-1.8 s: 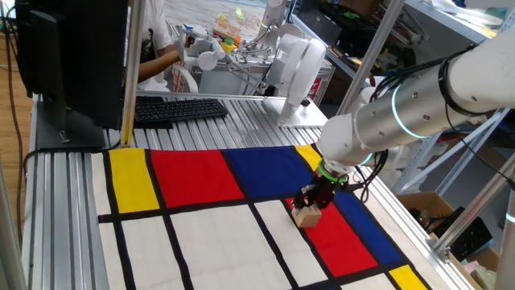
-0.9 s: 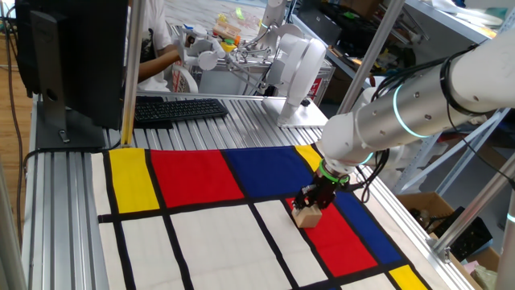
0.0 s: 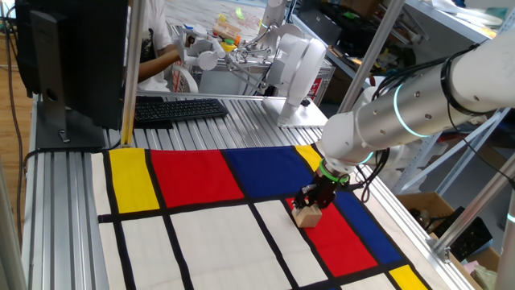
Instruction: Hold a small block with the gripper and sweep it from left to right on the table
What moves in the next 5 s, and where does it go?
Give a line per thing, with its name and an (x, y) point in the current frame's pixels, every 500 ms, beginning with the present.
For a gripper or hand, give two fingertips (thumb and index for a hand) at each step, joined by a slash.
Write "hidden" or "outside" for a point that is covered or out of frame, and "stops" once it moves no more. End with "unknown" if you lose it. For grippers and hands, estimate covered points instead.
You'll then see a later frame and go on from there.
operator's hand: (186, 43)/(192, 39) (186, 43)/(192, 39) (186, 43)/(192, 39) (186, 43)/(192, 39) (186, 43)/(192, 39) (186, 43)/(192, 39) (188, 43)/(194, 39) (192, 41)/(198, 37) (197, 40)/(202, 36) (201, 40)/(206, 36) (207, 40)/(212, 36)

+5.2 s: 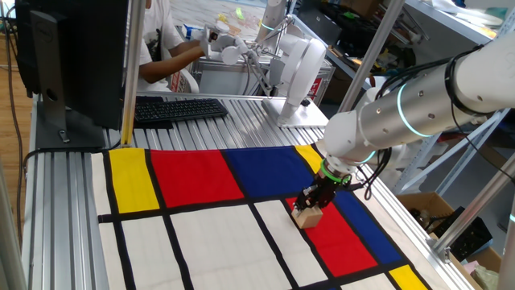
small wooden block: (307, 216) (307, 216) (307, 216) (305, 216) (303, 217) (301, 218) (300, 219) (298, 220) (295, 220) stops
operator's hand: (209, 39)/(215, 35) (210, 39)/(216, 35) (209, 39)/(215, 35) (208, 39)/(214, 35) (207, 39)/(212, 35) (204, 39)/(210, 35) (203, 39)/(208, 35) (201, 39)/(206, 35) (199, 39)/(205, 35) stops
gripper: (295, 216)/(309, 215) (295, 216)/(309, 215) (295, 216)/(308, 215) (293, 217)/(307, 215) (291, 217)/(305, 216) (289, 218)/(303, 217) (287, 218)/(302, 217) (285, 219)/(300, 218) (283, 220)/(298, 219) stops

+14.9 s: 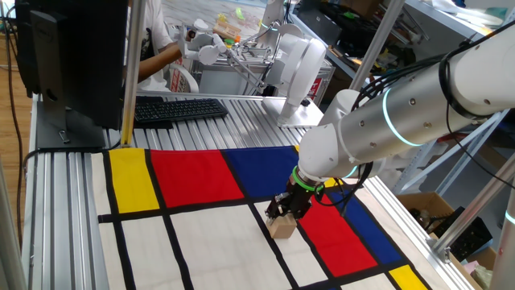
operator's hand: (187, 39)/(192, 35) (187, 39)/(192, 35) (189, 38)/(195, 34) (200, 38)/(205, 34) (210, 38)/(216, 34) stops

